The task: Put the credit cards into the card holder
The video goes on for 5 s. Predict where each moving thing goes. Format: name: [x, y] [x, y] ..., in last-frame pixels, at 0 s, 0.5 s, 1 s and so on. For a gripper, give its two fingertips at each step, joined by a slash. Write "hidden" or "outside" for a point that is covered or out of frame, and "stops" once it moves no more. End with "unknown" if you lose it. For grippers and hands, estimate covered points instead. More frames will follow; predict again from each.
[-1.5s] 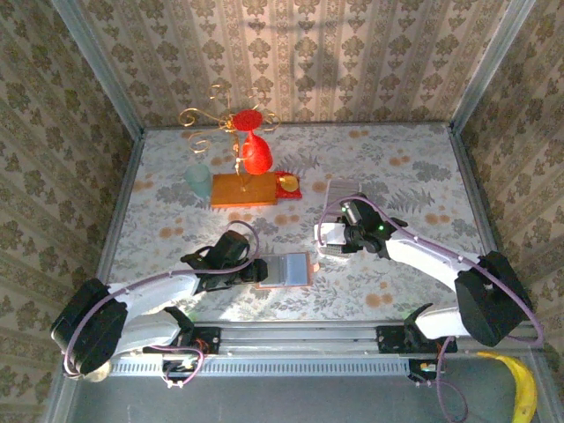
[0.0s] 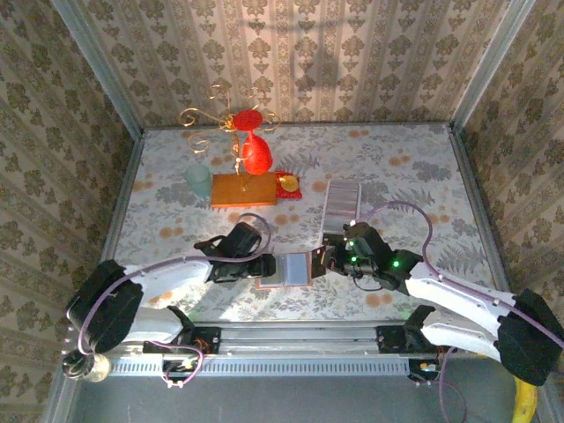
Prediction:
black credit card: [319, 262] [310, 261] [301, 259] [292, 258] [290, 260] [287, 266] [286, 272] [287, 274] [282, 274] [276, 275] [272, 275]
robot's right gripper: [324, 259]/[325, 260] [306, 264]/[307, 264] [296, 262]/[296, 262] [297, 257]/[298, 257] [295, 258]/[295, 258] [292, 265]/[292, 265] [293, 272]/[293, 272] [293, 275]/[294, 275] [288, 275]/[289, 275] stops

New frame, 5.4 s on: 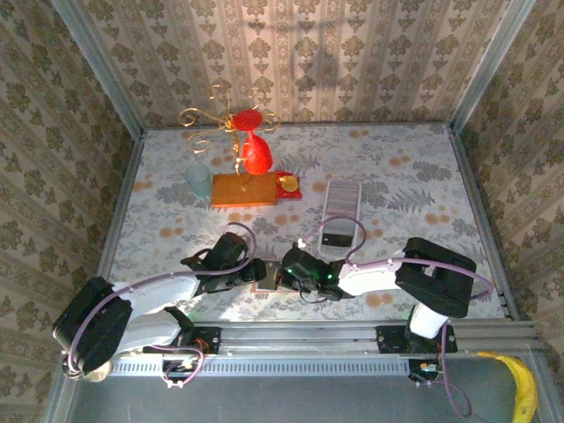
black credit card: [269, 276] [267, 276] [269, 276] [269, 276] [268, 277] [267, 275] [253, 282] [248, 286] stops
tan leather card holder: [281, 276] [280, 277] [281, 277] [282, 277] [281, 277] [280, 275] [267, 283] [261, 286] stops
robot's left gripper: [254, 273]/[265, 271] [253, 274]/[264, 271] [257, 273]/[266, 270] [258, 272]/[267, 269] [257, 277]/[264, 274] [260, 275]/[261, 274] [242, 282]/[243, 282] [239, 283]/[239, 283] stops
robot's right gripper: [279, 275]/[280, 275] [274, 274]/[279, 275] [279, 275]/[280, 276] [279, 275]/[279, 275] [277, 275]/[278, 275] [279, 274]/[280, 275] [293, 257]/[306, 258] [288, 276]/[300, 276] [288, 280]/[297, 280] stops

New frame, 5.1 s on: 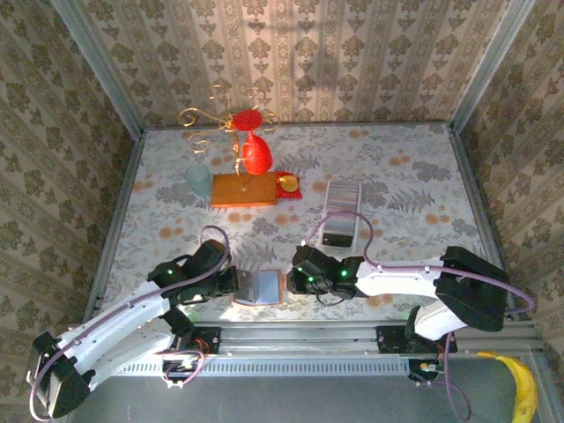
black credit card: [245, 286] hidden hidden hidden [266, 286] [263, 287] [262, 287] [261, 288] [260, 288] [263, 288] hidden
robot's left gripper: [235, 282]/[235, 282] [236, 281]/[243, 280] [257, 276]/[268, 275] [266, 279]/[271, 278] [257, 274]/[258, 274] [247, 281]/[247, 281] [244, 284]/[245, 284] [231, 288]/[232, 288] [220, 296]/[222, 296] [240, 289]/[241, 288] [257, 283]/[258, 282]

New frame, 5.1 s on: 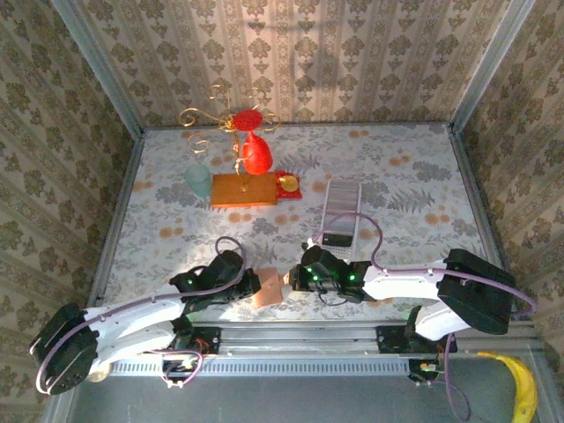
robot's left gripper: [259, 282]/[260, 282] [257, 283]/[257, 283] [256, 283]/[257, 283] [256, 283]/[256, 283] [256, 283]/[257, 283] [254, 284]/[255, 283] [248, 285]/[249, 285] [239, 285]/[239, 285] [235, 287]/[242, 285] [234, 285]/[244, 282] [244, 284]/[254, 281]
robot's right gripper: [291, 278]/[291, 278] [278, 283]/[279, 283] [273, 288]/[273, 288] [271, 289]/[272, 289] [270, 288]/[270, 288] [268, 288]/[269, 288] [268, 290]/[268, 289] [267, 290]/[268, 290] [265, 288]/[268, 288] [268, 277]/[281, 275] [278, 280]/[288, 279]

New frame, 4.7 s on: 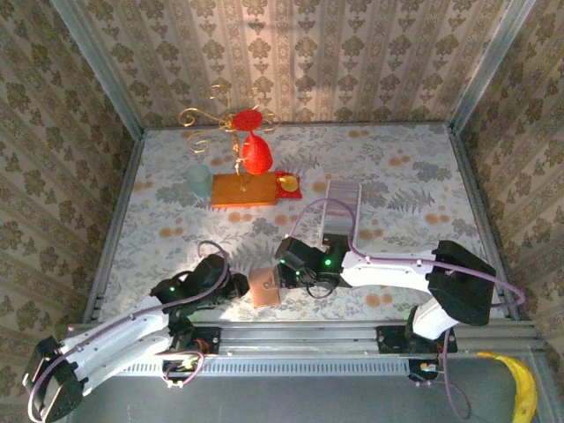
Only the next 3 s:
robot's left gripper: [236, 286]/[246, 283] [247, 282]/[256, 279] [252, 265]/[262, 263] [187, 215]/[218, 207] [145, 226]/[175, 211] [155, 207]/[186, 200] [165, 204]/[195, 200]
robot's right gripper: [279, 278]/[290, 276] [278, 280]/[287, 280] [289, 257]/[305, 255] [345, 206]/[376, 202] [382, 204]/[415, 205] [381, 200]/[412, 199] [374, 194]/[403, 193]

